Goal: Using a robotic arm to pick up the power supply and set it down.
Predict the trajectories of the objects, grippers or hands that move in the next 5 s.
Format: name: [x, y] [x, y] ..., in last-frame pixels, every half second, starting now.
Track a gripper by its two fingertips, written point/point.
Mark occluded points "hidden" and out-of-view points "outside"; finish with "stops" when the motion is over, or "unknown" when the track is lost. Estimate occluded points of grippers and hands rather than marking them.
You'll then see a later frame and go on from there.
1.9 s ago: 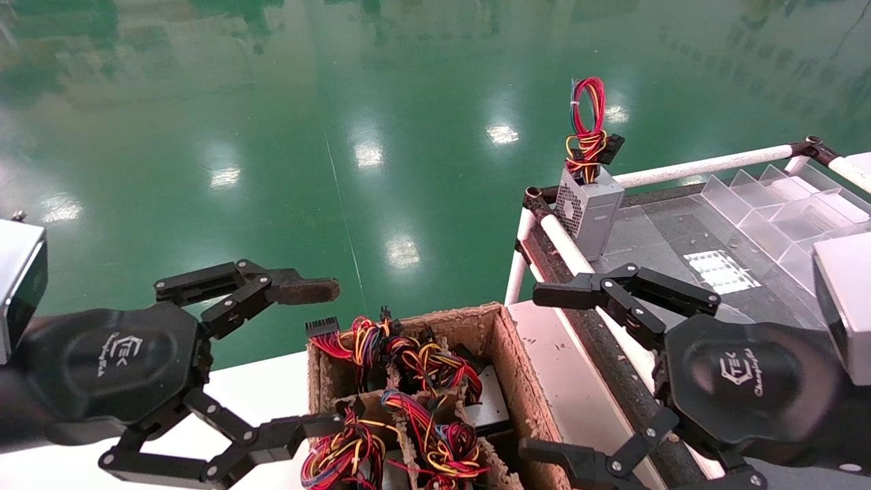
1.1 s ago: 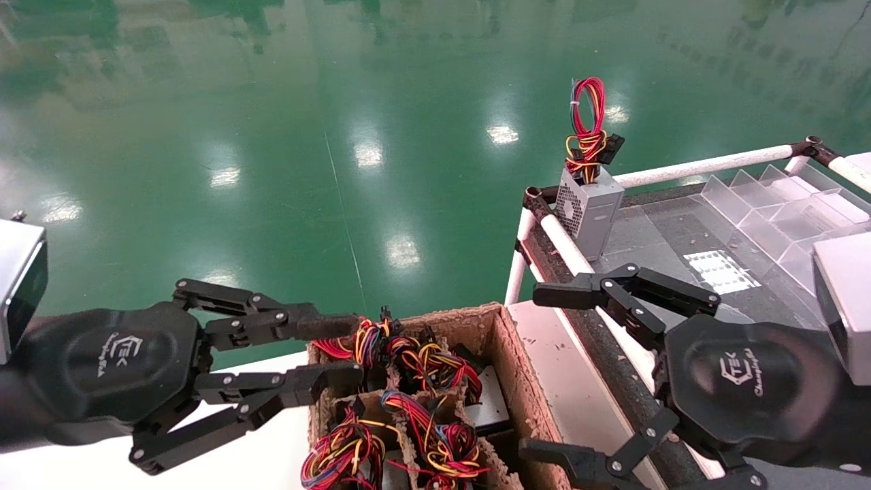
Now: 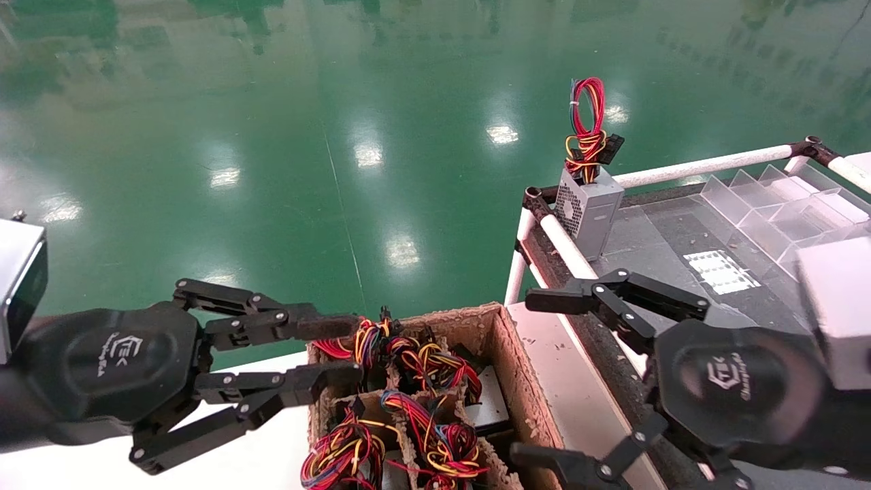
grey power supply with cables: [467, 395] [467, 395] [467, 395] [467, 395] [467, 395] [467, 395] [467, 397] [471, 387] [477, 338] [485, 225] [545, 214]
robot's left gripper: [359, 362]/[359, 336] [352, 391]/[352, 311] [336, 422]/[339, 290] [329, 433]/[333, 284] stops
robot's right gripper: [516, 437]/[526, 322] [477, 403]/[496, 316] [436, 403]/[458, 330] [413, 389]/[436, 329] [414, 391]/[435, 338] [409, 387]/[425, 349] [412, 375]/[420, 358] [430, 343]/[435, 333] [447, 262]/[452, 254] [472, 78]/[479, 70] outside

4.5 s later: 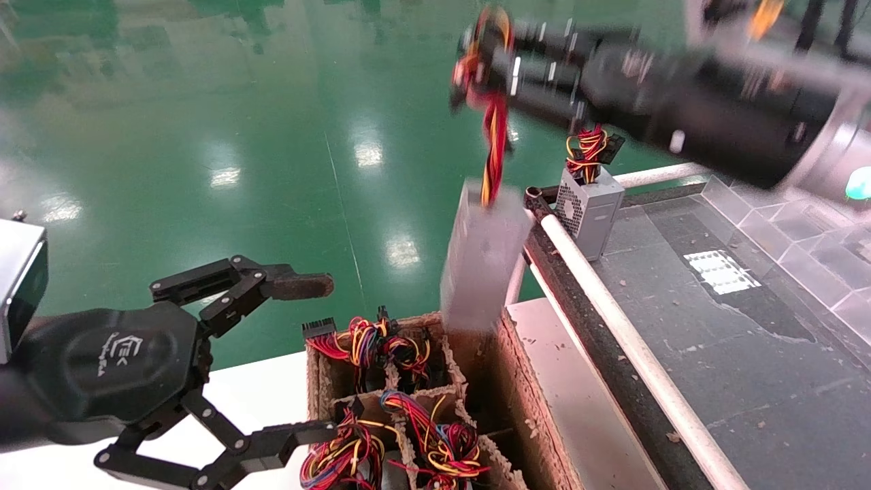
grey power supply with cables: [485, 225] [545, 214] [605, 204] [666, 193] [651, 198] [646, 199] [640, 200] [646, 202] [643, 200] [641, 204] [634, 178]
robot's right gripper: [472, 78]/[479, 70] outside [667, 10]/[675, 2] [700, 61]/[708, 54] [683, 71]/[691, 64] [666, 73]/[673, 66] [652, 78]/[659, 71] [660, 81]/[668, 75] [650, 77]/[657, 72] stops

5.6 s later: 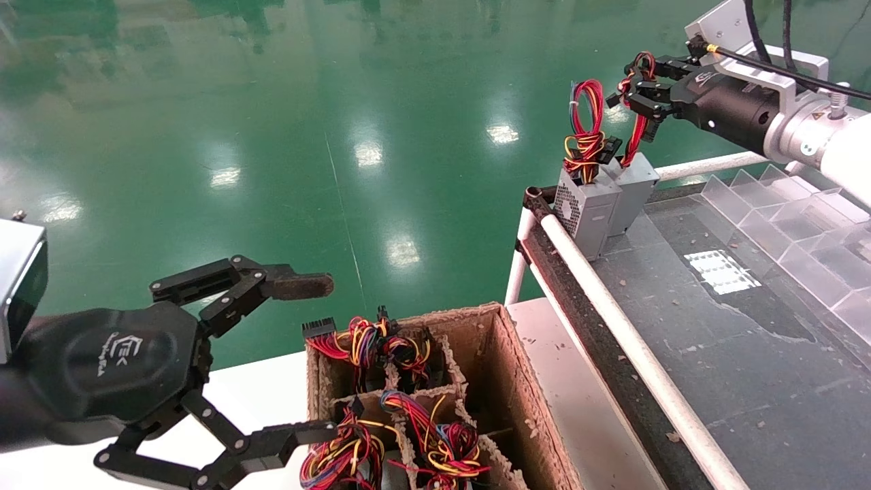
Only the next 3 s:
robot's right gripper: [631, 77]/[638, 72] [633, 78]/[644, 70] [633, 54]/[660, 38] [619, 63]/[664, 33] [590, 115]/[635, 69] [549, 241]/[578, 170] [524, 454]/[531, 328]

